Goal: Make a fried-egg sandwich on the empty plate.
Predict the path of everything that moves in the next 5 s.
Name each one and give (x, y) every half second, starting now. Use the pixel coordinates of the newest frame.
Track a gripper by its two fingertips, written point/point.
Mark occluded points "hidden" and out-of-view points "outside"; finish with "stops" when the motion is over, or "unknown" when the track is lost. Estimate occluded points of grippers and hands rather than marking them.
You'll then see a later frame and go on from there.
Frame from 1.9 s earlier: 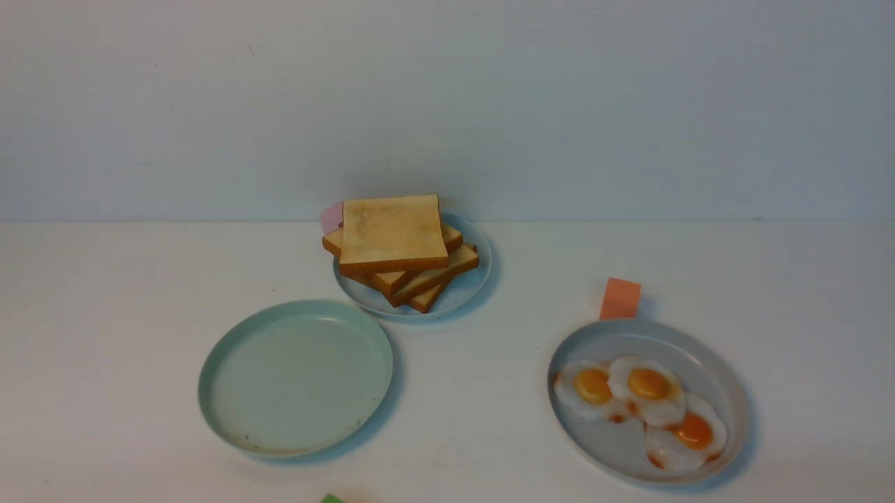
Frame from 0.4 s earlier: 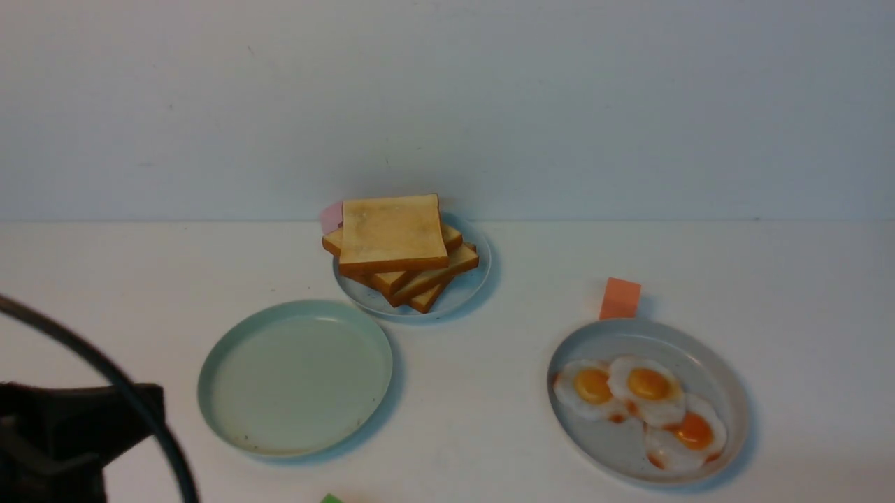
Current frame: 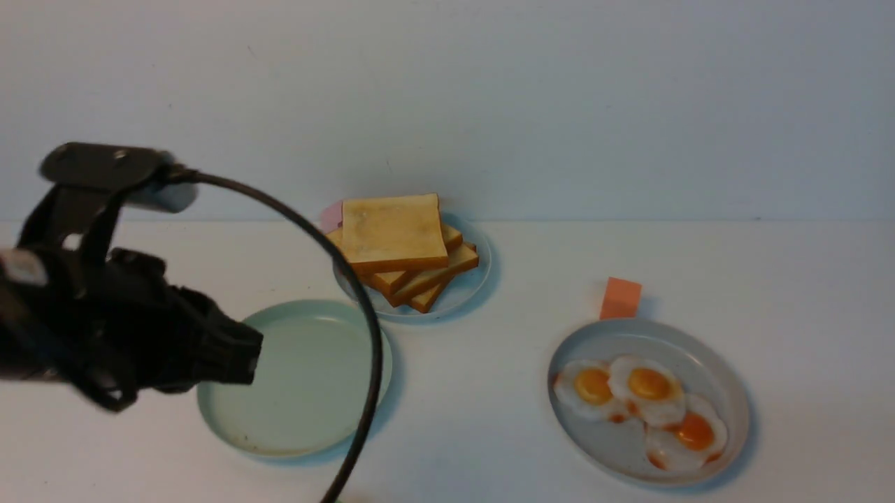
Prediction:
toast slice: (393, 233) (393, 233) (393, 233) (382, 201) (370, 169) (315, 316) (302, 368) (302, 381) stops
robot's left gripper: (249, 346)/(249, 346) (369, 248)/(369, 248) (383, 236)/(396, 272) (385, 248)/(393, 269) (385, 171)/(389, 179) (302, 357)/(308, 366) (303, 377)/(312, 392) (281, 299)/(316, 322) (132, 462)/(132, 462) outside outside
robot's right gripper: outside outside outside outside outside outside outside (847, 463)/(852, 455) (667, 425)/(693, 398) (638, 422)/(688, 380) (629, 431)/(669, 391)

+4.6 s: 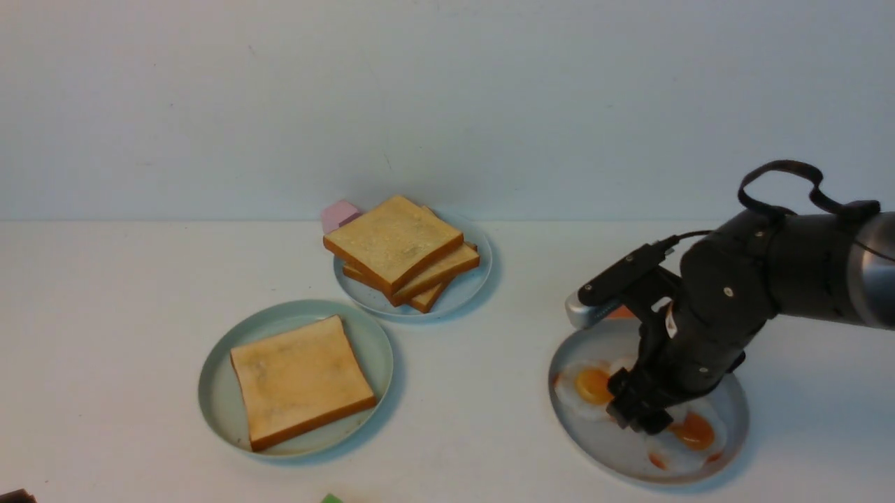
fried egg: (647, 388) hidden hidden hidden hidden hidden hidden hidden (298, 376) stops
robot's left gripper: outside outside outside outside outside outside outside outside (164, 491)/(164, 491) (377, 300)/(377, 300) (408, 240)/(416, 246)
robot's right gripper: (631, 420)/(678, 379) (631, 431)/(669, 392) (649, 423)/(673, 398) (677, 394)/(685, 385) (495, 330)/(503, 317) (314, 371)/(321, 358) (311, 377)/(316, 365) (268, 408)/(314, 342) (417, 326)/(429, 310) (779, 408)/(780, 407) outside

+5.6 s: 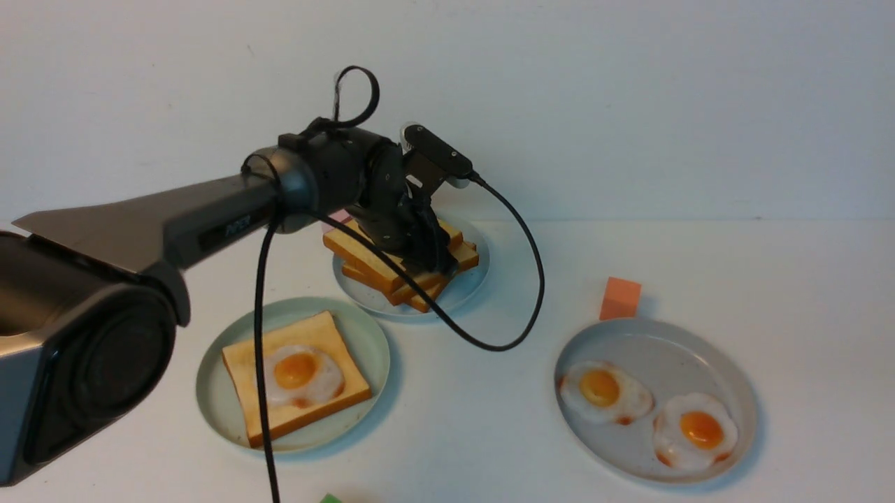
toast slice: (393, 243) (372, 202) (310, 336) (290, 359) stops
robot's left gripper: (406, 240)/(431, 262) (408, 217)/(413, 220) (333, 344)/(338, 350) (287, 356)/(289, 362) (303, 376)/(305, 383) (311, 367)/(318, 386) (295, 355)/(317, 397) (274, 352)/(282, 358) outside outside outside

